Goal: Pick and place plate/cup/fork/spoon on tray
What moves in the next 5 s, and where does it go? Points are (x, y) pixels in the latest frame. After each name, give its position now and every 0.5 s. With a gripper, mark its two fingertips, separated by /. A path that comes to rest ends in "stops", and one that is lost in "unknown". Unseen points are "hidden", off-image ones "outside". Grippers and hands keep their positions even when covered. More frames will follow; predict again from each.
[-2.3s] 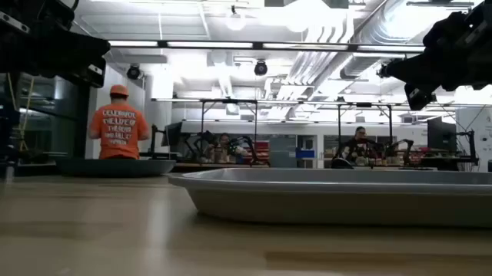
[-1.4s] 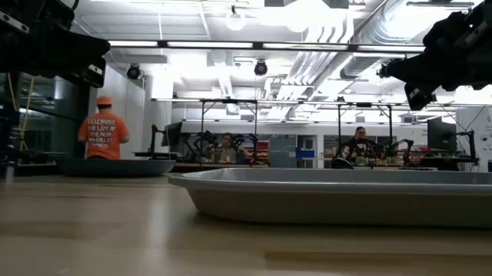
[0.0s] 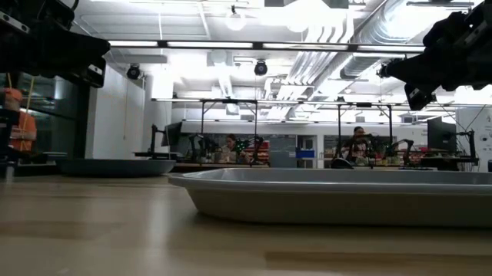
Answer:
robot's right gripper: (387, 71)/(387, 71) (387, 71)/(387, 71) (387, 71)/(387, 71) (387, 71)/(387, 71) (387, 69)/(387, 70) (383, 30)/(383, 31) (341, 82)/(354, 92) (350, 150)/(370, 155) (330, 166)/(348, 174) (335, 168)/(352, 175) (331, 164)/(347, 172)

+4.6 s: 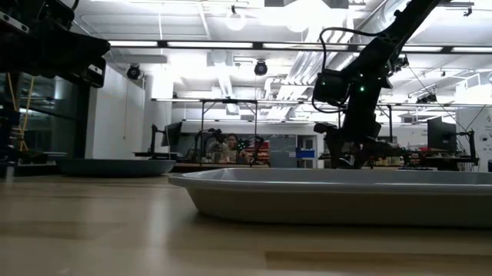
robot's right gripper: (336, 168)/(352, 175) (333, 164)/(349, 172) (337, 163)/(352, 170) (335, 172)/(352, 179) (341, 176)/(355, 179) (343, 177)/(353, 180) (351, 160)/(362, 163) (340, 168)/(347, 175) (344, 164)/(350, 171) (341, 170)/(346, 176) (343, 172)/(348, 179)

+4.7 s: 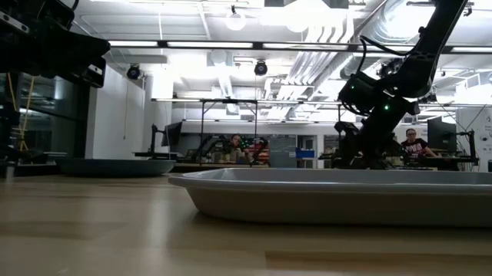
metal spoon: hidden hidden hidden hidden (341, 82) (440, 31) hidden hidden hidden hidden hidden
robot's right gripper: (343, 170)/(348, 177) (342, 173)/(346, 180) (347, 180)/(348, 181) (334, 153)/(334, 153) (316, 82)/(317, 82) (479, 23)/(479, 23) outside outside outside outside outside

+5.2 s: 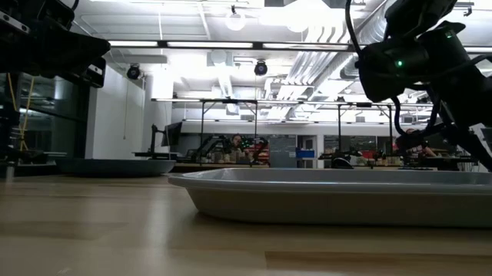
robot's right gripper: outside outside (474, 154)/(446, 159) outside outside outside outside outside outside outside outside

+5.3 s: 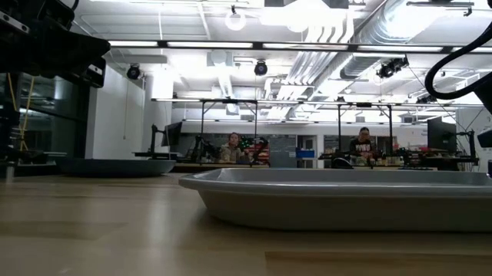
metal fork: hidden hidden hidden hidden hidden hidden hidden hidden (384, 151) (411, 161) (444, 173)
robot's right gripper: outside outside (387, 86)/(387, 86) (374, 129)/(386, 133) (391, 167)/(406, 166) (389, 171)/(400, 170) (391, 176)/(401, 174) (399, 183)/(407, 180) (400, 166)/(402, 166) (413, 114)/(416, 115) outside

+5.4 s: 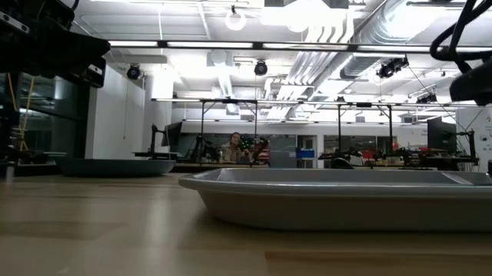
robot's left gripper: (102, 45)/(101, 44) (102, 45)/(102, 44) (102, 45)/(101, 44) (102, 45)/(102, 44) (102, 45)/(101, 44) (102, 45)/(102, 44) (116, 21)/(116, 20) outside (154, 68)/(154, 68) (156, 109)/(157, 108) (142, 135)/(154, 126)
robot's right gripper: outside outside outside outside (318, 56)/(332, 73) (240, 37)/(242, 54) (236, 5)/(233, 25) (236, 5)/(235, 25) outside/(233, 20) outside/(230, 15) outside/(230, 15)

